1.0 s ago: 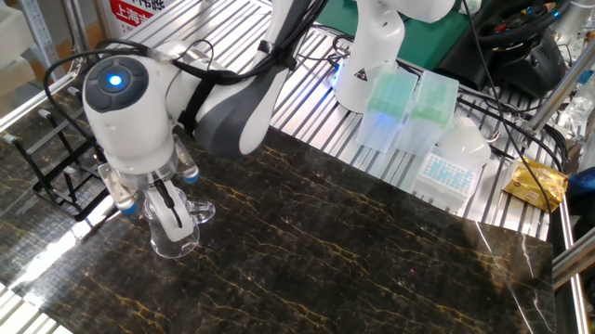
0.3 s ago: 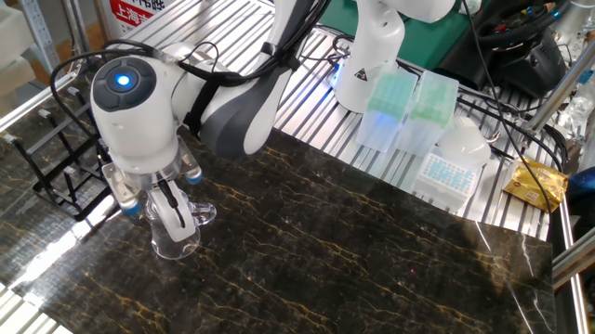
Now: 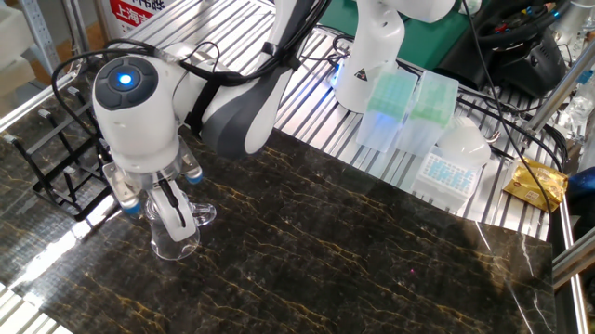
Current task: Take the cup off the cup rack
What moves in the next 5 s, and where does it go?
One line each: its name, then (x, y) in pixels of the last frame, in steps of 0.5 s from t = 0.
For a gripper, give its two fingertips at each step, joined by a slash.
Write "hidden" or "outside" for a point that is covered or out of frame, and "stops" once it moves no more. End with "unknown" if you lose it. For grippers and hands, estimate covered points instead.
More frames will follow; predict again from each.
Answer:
gripper: (158, 198)/(175, 228) (158, 199)/(174, 228) (158, 199)/(174, 229) (158, 200)/(174, 230) (158, 200)/(174, 230) (158, 199)/(174, 229) (158, 199)/(174, 229) (158, 199)/(175, 230) (157, 196)/(176, 232) (152, 192)/(172, 230) (146, 186)/(166, 224)

